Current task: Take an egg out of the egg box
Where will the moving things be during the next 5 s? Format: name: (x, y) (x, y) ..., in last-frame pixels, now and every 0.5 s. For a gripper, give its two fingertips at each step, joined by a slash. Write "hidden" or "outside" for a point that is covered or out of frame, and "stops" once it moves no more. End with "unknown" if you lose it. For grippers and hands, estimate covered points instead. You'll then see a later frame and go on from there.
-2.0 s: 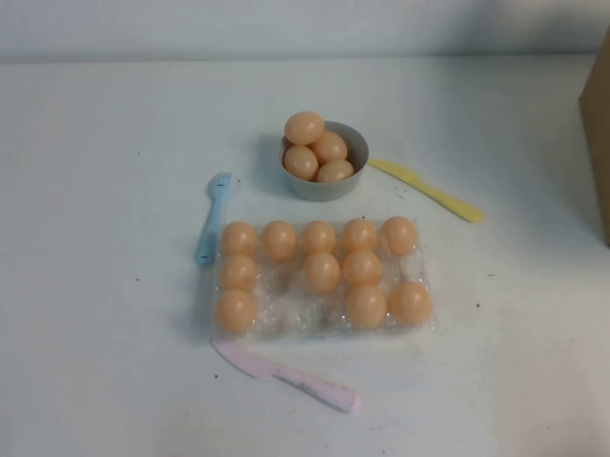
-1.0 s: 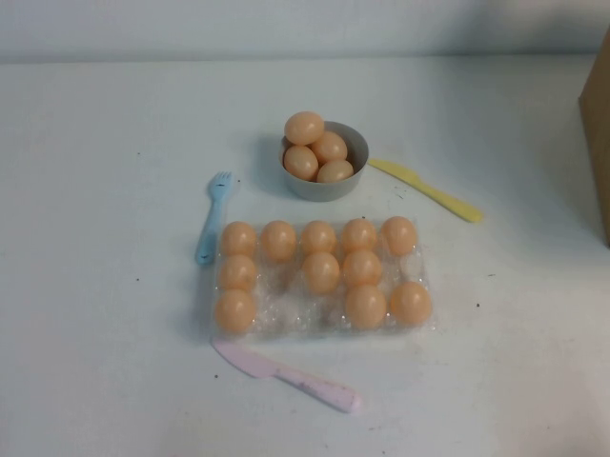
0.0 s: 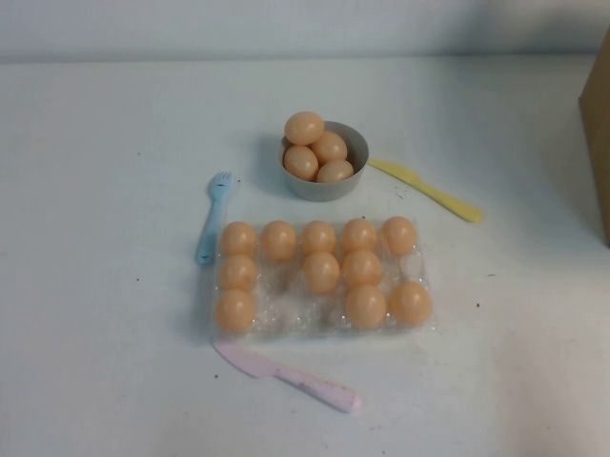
robot's right gripper: outside outside outside (600, 253)/(600, 253) (440, 196)/(472, 181) (343, 263)/(357, 232) (330, 289)/(334, 254) (314, 280)/(320, 246) (315, 286)/(320, 253) (315, 284)/(320, 254) (318, 279)/(322, 255)

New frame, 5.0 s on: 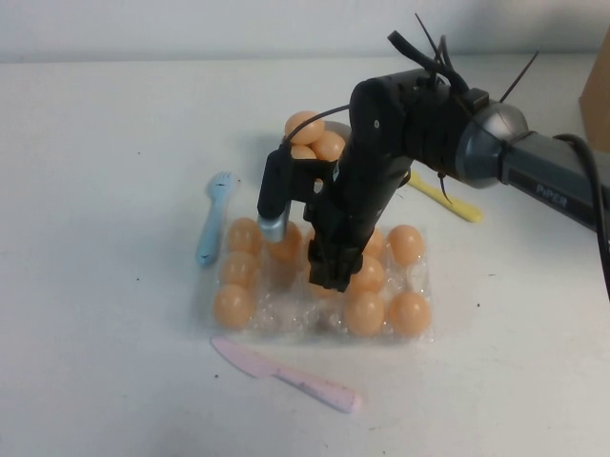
robot's right gripper: (318, 279)/(322, 255) (303, 214)/(309, 195) (318, 267)/(326, 229) (333, 296)/(338, 258) (321, 265)/(325, 226) (321, 274)/(324, 237) (315, 284)/(318, 248) (314, 288)/(318, 252) (314, 286)/(316, 260) (319, 277)/(321, 250) (326, 202)/(333, 174)

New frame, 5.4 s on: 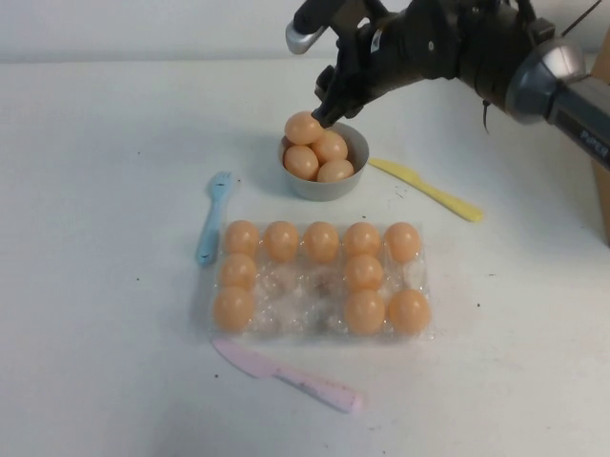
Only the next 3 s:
robot's right gripper: (325, 98)/(345, 78) (319, 149)/(346, 125) (320, 68)/(335, 58) (429, 49)/(429, 49) (606, 202)/(606, 202) outside outside

